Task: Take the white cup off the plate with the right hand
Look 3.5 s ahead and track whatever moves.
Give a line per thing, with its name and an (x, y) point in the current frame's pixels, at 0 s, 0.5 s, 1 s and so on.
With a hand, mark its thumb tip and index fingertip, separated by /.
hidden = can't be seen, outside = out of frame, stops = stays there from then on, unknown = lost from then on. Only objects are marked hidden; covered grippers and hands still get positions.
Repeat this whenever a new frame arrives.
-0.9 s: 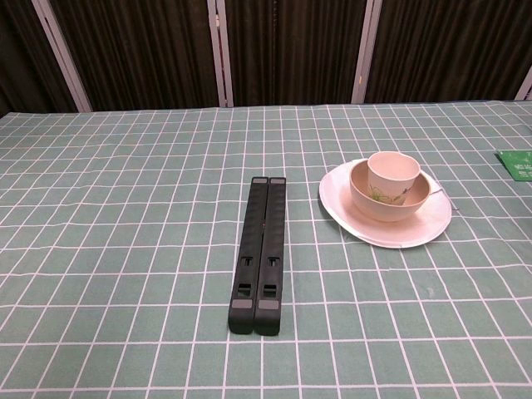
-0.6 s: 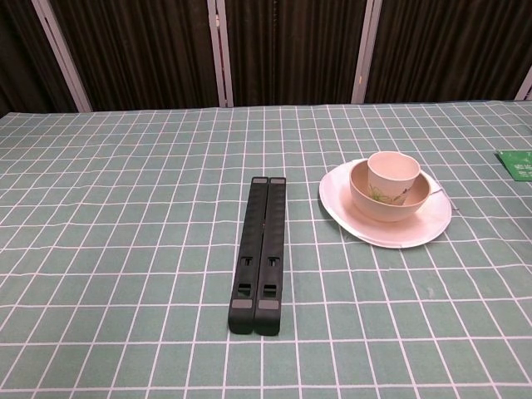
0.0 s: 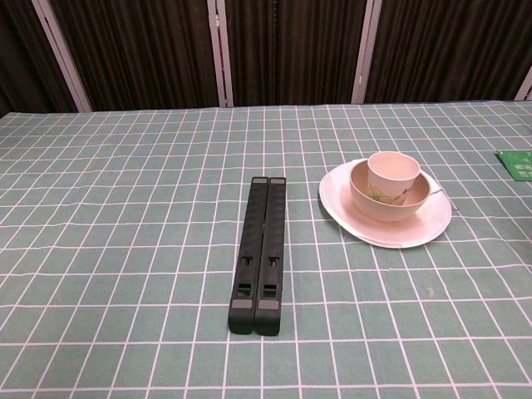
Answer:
white cup with floral print: (391, 182) (391, 182) (391, 182) (391, 182) (391, 178) (409, 136) (506, 141) (515, 185)
right robot hand: outside (500, 187)/(485, 152) (426, 192)/(416, 166) (408, 191)/(402, 173) (398, 182)/(395, 171) (421, 134)/(421, 126) (524, 138)/(525, 130) (529, 188)/(530, 178)

